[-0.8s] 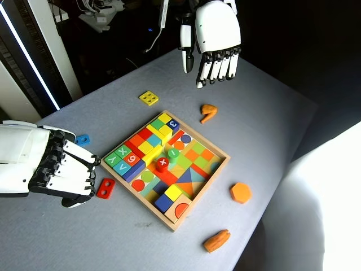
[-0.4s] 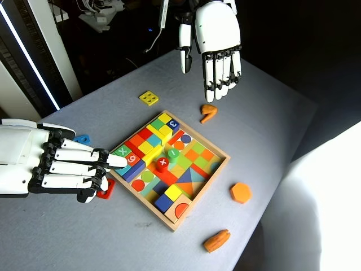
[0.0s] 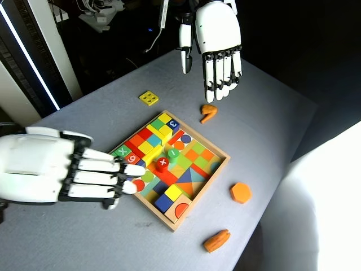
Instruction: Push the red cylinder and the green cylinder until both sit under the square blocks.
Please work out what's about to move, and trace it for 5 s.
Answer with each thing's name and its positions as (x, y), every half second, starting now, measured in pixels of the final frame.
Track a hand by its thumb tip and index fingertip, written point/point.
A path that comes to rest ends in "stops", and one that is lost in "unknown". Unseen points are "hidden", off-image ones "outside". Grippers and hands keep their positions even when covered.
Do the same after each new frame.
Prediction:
red cylinder: (162, 165) hidden hidden hidden hidden hidden hidden hidden hidden hidden (136, 181)
left robot hand: (92, 142)/(144, 171) (128, 143)/(154, 160) (146, 138)/(166, 152) (151, 143)/(169, 154) (151, 147)/(166, 159) (147, 150)/(164, 161) (135, 151)/(151, 163) (125, 152)/(143, 168) (118, 152)/(138, 171) (123, 146)/(144, 165) (145, 129)/(168, 146)

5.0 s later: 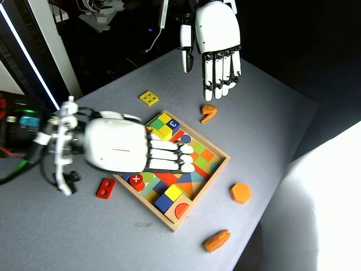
left robot hand: (145, 129)/(168, 146) (155, 134)/(176, 147) (163, 136)/(181, 146) (162, 139)/(179, 149) (153, 145)/(171, 156) (142, 148)/(160, 160) (133, 149)/(151, 161) (127, 146)/(148, 160) (125, 134)/(151, 153) (99, 132)/(142, 166) (72, 142)/(116, 193)

